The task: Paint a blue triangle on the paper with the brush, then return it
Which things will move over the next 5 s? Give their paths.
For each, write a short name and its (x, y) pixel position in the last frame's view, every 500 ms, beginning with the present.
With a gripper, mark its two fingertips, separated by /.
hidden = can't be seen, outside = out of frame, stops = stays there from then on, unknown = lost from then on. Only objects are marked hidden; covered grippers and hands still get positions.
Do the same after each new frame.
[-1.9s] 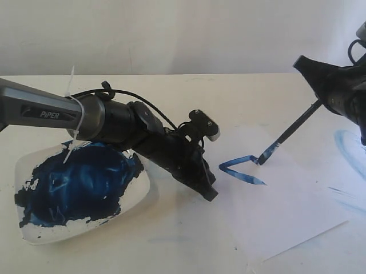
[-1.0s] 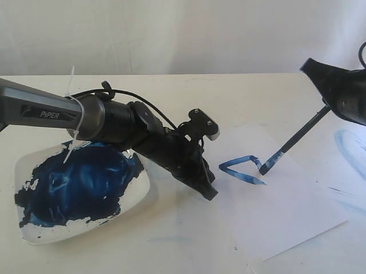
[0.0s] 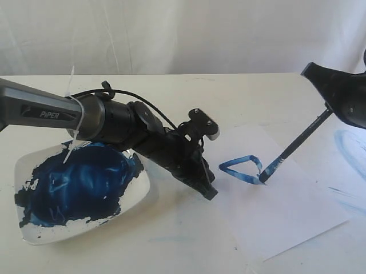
black paintbrush: (309, 131) (312, 120) (303, 115) (304, 117) (306, 122) (308, 128) (310, 133) (312, 136) (312, 137) (314, 116) (300, 82)
robot's right gripper: (336, 97)/(342, 101) (346, 78)/(352, 82) (330, 82)/(336, 85) (328, 86)/(334, 90) (329, 95)/(335, 98) (332, 100)/(338, 103) (333, 102)/(339, 106) (334, 107)/(340, 111) (329, 111)/(336, 115) (343, 65)/(350, 68) (297, 40)/(303, 41)

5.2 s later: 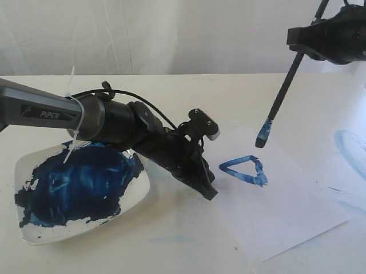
black paintbrush: (294, 68) (288, 74) (283, 78) (277, 85) (281, 86) (281, 90) (282, 93) (283, 97) (290, 90) (293, 83) (287, 89)
robot's right gripper: (292, 45)/(298, 45) (281, 60)/(286, 60) (278, 62)/(283, 61) (272, 68)/(277, 68) (276, 69)/(281, 69) (275, 74)/(280, 74) (275, 77)/(280, 77) (277, 81)/(282, 81) (290, 69)/(295, 69) (291, 58)/(297, 59) (283, 69)/(289, 70)

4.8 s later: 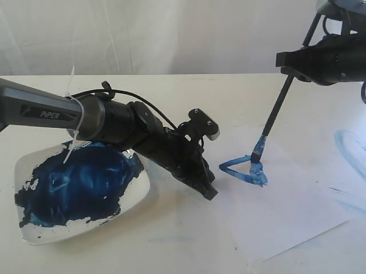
black paintbrush: (287, 86) (286, 92) (286, 99) (289, 98) (298, 75) (290, 69) (204, 70) (141, 100) (120, 121) (113, 143) (113, 153)
robot's left gripper: (212, 180)/(213, 182) (212, 180)/(213, 182) (211, 180)/(213, 182) (211, 180)/(213, 182) (214, 161)/(215, 162) (161, 82)/(162, 83) (40, 106)/(42, 107) (7, 177)/(9, 180) (7, 173)/(9, 175) stops
robot's right gripper: (284, 68)/(290, 69) (281, 75)/(286, 75) (281, 82)/(286, 82) (282, 82)/(287, 82) (301, 42)/(307, 42) (305, 18)/(311, 18) outside (142, 81)/(147, 85) (133, 93)/(136, 97) (134, 118)/(137, 122) (138, 129)/(142, 135)

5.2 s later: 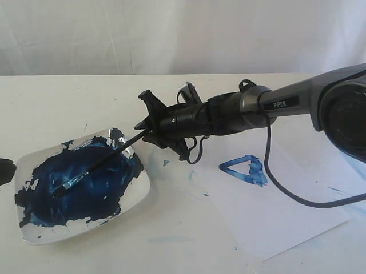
robot's right gripper: (137, 126)/(144, 137) (137, 113)/(150, 130) (189, 111)/(189, 111) (279, 70)/(279, 70) (284, 64)/(284, 64) outside outside outside outside outside outside

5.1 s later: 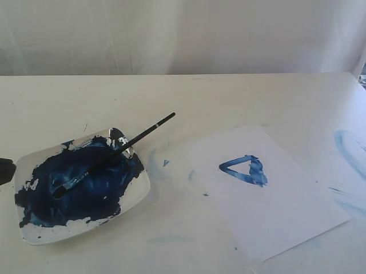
robot's left gripper: (9, 172)/(11, 174) (9, 172)/(11, 174) (6, 170)/(8, 172) outside outside outside outside stops

